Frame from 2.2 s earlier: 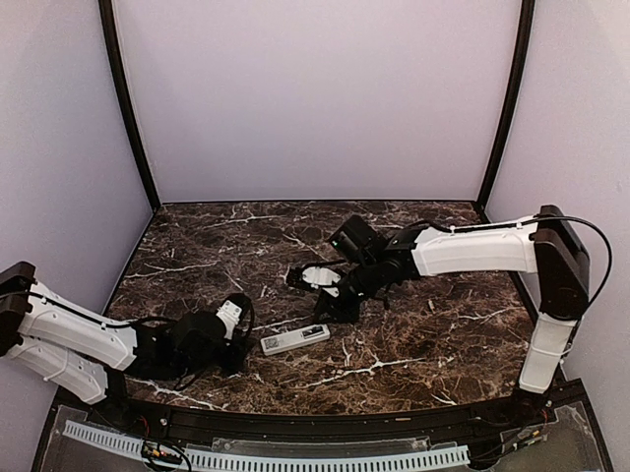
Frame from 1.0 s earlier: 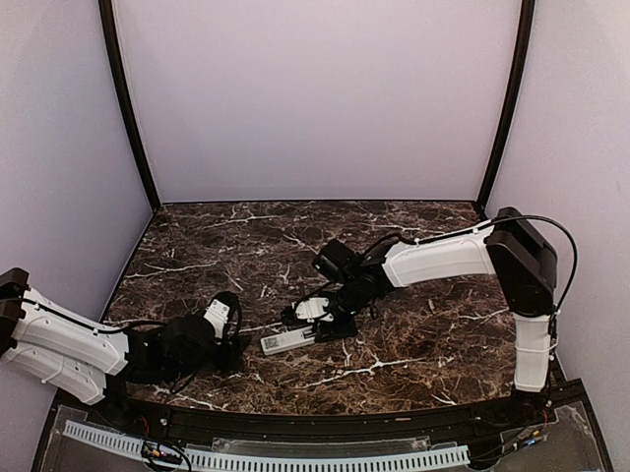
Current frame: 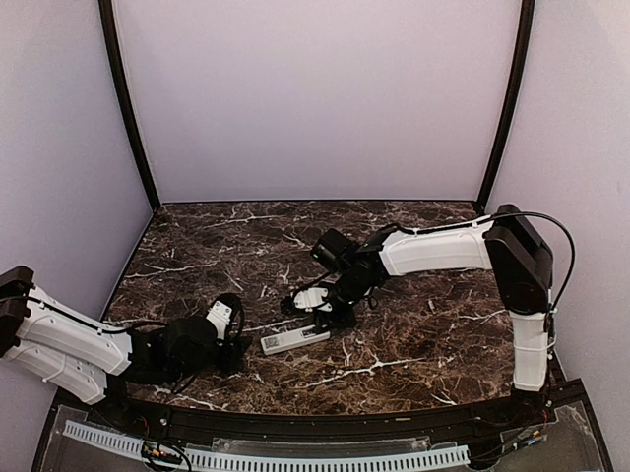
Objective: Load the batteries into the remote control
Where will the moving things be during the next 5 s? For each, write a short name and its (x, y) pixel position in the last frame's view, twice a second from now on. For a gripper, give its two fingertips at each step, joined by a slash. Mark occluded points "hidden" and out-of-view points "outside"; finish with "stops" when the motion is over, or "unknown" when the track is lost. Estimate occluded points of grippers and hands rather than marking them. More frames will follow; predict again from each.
white remote control: (295, 339) (295, 339) (295, 340) (296, 340) (294, 339) (296, 337) (299, 334) (302, 331) stops
robot's left gripper: (232, 327)/(252, 339) (232, 328)/(252, 340) (233, 328)/(252, 339) (233, 328)/(252, 339) (233, 328)/(252, 339) (233, 328)/(253, 339) (234, 328)/(253, 340) (234, 328)/(253, 340) (234, 328)/(253, 340) (234, 328)/(253, 340) (251, 317)/(267, 337)
robot's right gripper: (318, 333)/(316, 326) (321, 338)/(320, 333) (316, 333)/(313, 323) (316, 337)/(314, 328) (311, 340)/(309, 335) (313, 340)/(312, 335) (322, 339)/(320, 332) (328, 338)/(327, 331) (331, 337)/(330, 332) (333, 335)/(332, 333) (329, 318)/(328, 316)

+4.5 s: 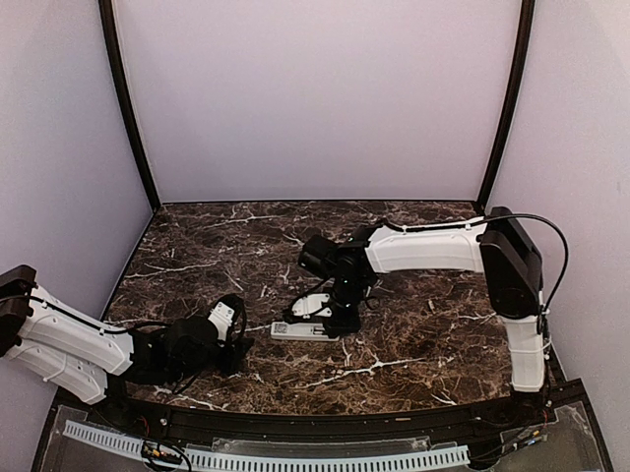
robot's left gripper: (234, 328)/(253, 340) (251, 317)/(267, 337) (304, 306)/(305, 332) (322, 295)/(317, 317) (328, 301)/(324, 316) (329, 306)/(327, 312) (328, 305)/(328, 306) (308, 272)/(313, 300) (317, 276)/(322, 297) (319, 276)/(321, 280) (319, 268)/(320, 273)
robot's right gripper: (333, 335)/(332, 333) (329, 318)/(328, 316) (335, 303)/(335, 300) (336, 313)/(335, 310) (335, 317)/(334, 314) (333, 320)/(332, 317) (333, 322)/(332, 320) (330, 305)/(330, 302) (321, 285)/(321, 281) (320, 286)/(320, 282) (320, 289)/(318, 269)

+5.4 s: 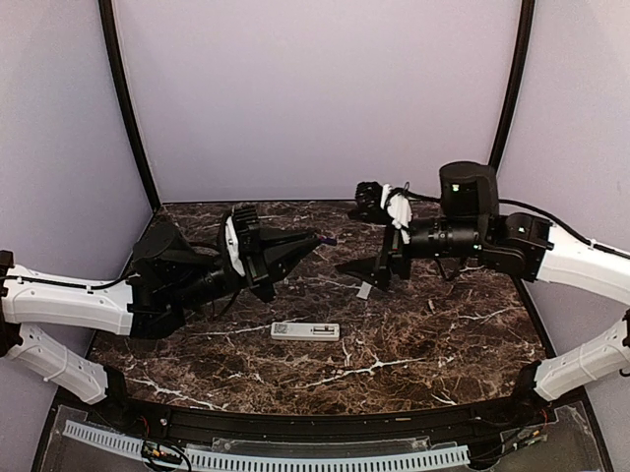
white remote control: (305, 331) (305, 331) (305, 331) (305, 331) (305, 331) (305, 331) (305, 331) (305, 331) (305, 331) (308, 330) (323, 342)
purple battery: (326, 240) (331, 206) (336, 184) (340, 194) (342, 195) (344, 203) (348, 229) (356, 272) (362, 286) (361, 290) (357, 308)
robot's left gripper: (316, 233)/(318, 238) (316, 187)/(318, 192) (322, 177)/(324, 182) (332, 188)/(334, 193) (332, 189)/(334, 193) (322, 190)/(334, 216) (299, 257)/(317, 304) (279, 301)/(285, 339) (281, 316)/(284, 346) (284, 329)/(286, 343) (301, 343)/(303, 358)
robot's right gripper: (337, 267)/(348, 217) (351, 191)/(344, 180) (354, 188)/(345, 185) (353, 192)/(347, 190) (352, 199)/(349, 198) (349, 202)/(348, 201) (353, 235)/(354, 235) (362, 272)/(364, 272) (371, 284)/(372, 284) (363, 287)/(364, 287) (364, 312)/(366, 312)

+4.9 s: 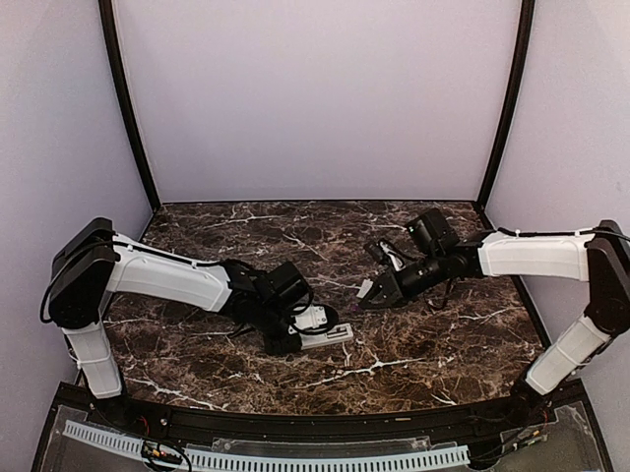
white remote control: (320, 337) (337, 364) (341, 366) (339, 361) stops
purple battery: (356, 306) (359, 324) (358, 341) (359, 340) (354, 345) (351, 353) (350, 354) (350, 353) (350, 353) hidden hidden
robot's left gripper: (296, 338)/(299, 352) (314, 359)/(314, 375) (315, 355)/(315, 382) (311, 358)/(314, 372) (310, 357)/(314, 373) (309, 357)/(314, 372) (309, 353)/(315, 373) (321, 351)/(328, 377) (345, 340)/(347, 351) (346, 344)/(347, 354) (346, 344)/(348, 358)
robot's right gripper: (362, 305)/(363, 305) (362, 322)/(363, 323) (361, 341)/(363, 341) (363, 340)/(365, 340) (356, 343)/(358, 343) (357, 351)/(358, 352) stops

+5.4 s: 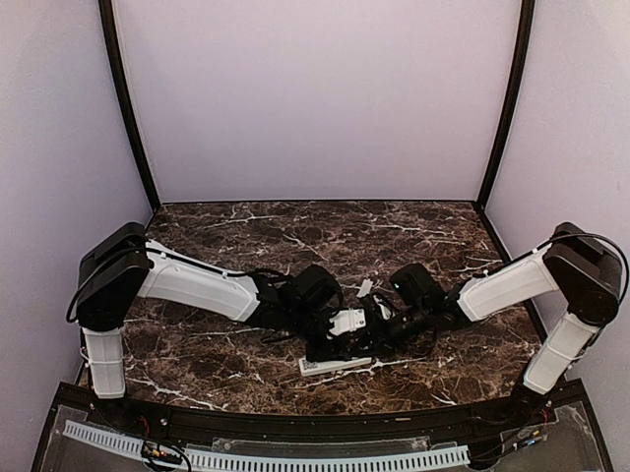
purple battery: hidden hidden hidden hidden hidden hidden hidden (356, 352) (356, 352) (354, 348) (354, 337)
robot's right gripper: (352, 353)/(354, 354) (353, 353)/(355, 353) (353, 353)/(354, 354) (353, 353)/(354, 354) (353, 352)/(355, 353) (352, 352)/(358, 355) (356, 352)/(364, 354) (364, 354)/(365, 354) (361, 351)/(363, 351) (358, 348)/(359, 349) (352, 336)/(353, 337)

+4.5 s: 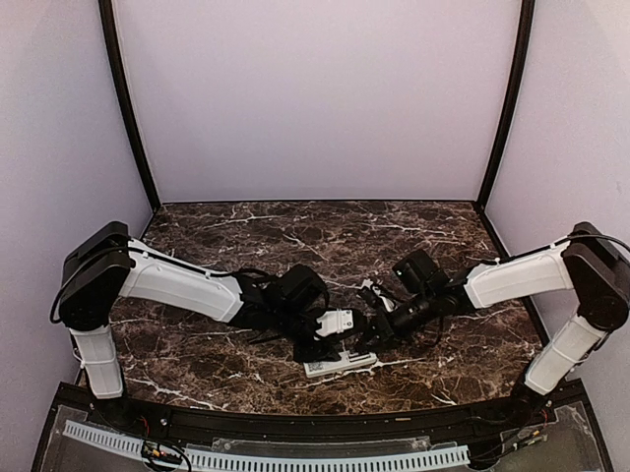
purple battery: (354, 348) (354, 336) (354, 335) (354, 335) (354, 335) (354, 335) (353, 336) (360, 349) (361, 352) stops
robot's left gripper: (337, 343)/(338, 359) (345, 334)/(346, 351) (348, 338)/(349, 341) (347, 339)/(348, 343) (347, 339)/(347, 343) (347, 339)/(347, 342) (347, 339)/(347, 342) (333, 340)/(334, 368) (327, 350)/(328, 378) (327, 358)/(328, 373) (326, 357)/(328, 372)
robot's right gripper: (358, 348)/(359, 349) (352, 336)/(353, 337) (352, 335)/(353, 335) (360, 316)/(367, 318) (358, 328)/(365, 331) (357, 332)/(361, 333) (358, 337)/(359, 337) (365, 344)/(366, 344) (370, 347)/(371, 347) (369, 348)/(370, 348) (365, 353)/(366, 353)

